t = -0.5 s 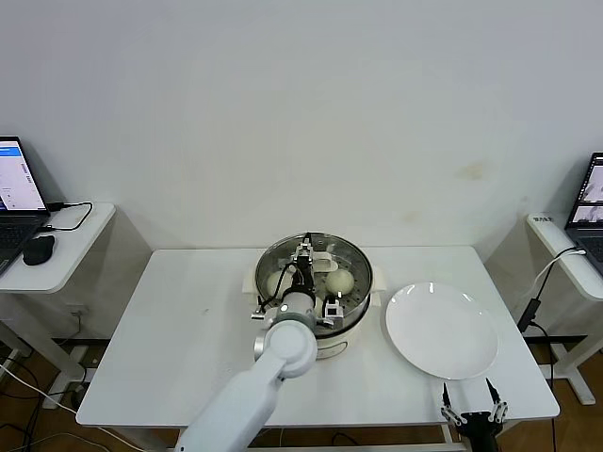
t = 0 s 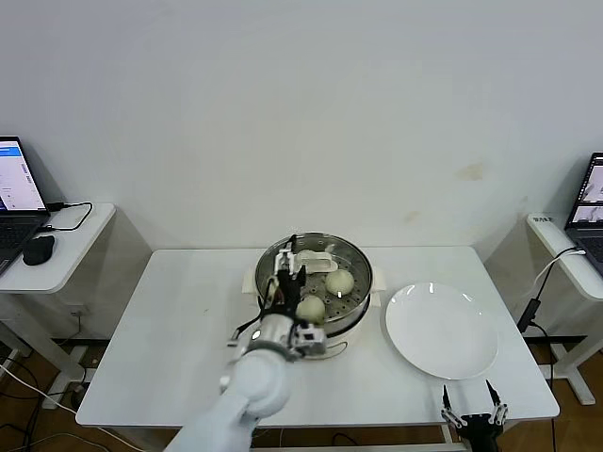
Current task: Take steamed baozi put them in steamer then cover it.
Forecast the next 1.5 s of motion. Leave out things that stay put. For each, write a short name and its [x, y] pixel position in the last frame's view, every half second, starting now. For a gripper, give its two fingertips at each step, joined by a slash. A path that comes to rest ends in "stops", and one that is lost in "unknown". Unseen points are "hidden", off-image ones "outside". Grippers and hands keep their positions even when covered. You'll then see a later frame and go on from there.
robot's left gripper: [294, 234]/[304, 264] [230, 274]/[269, 295] [178, 349]/[222, 352] [160, 374]/[205, 373]
robot's right gripper: [486, 381]/[446, 385] [479, 381]/[439, 387] [461, 386]/[422, 395] [438, 384]/[400, 395]

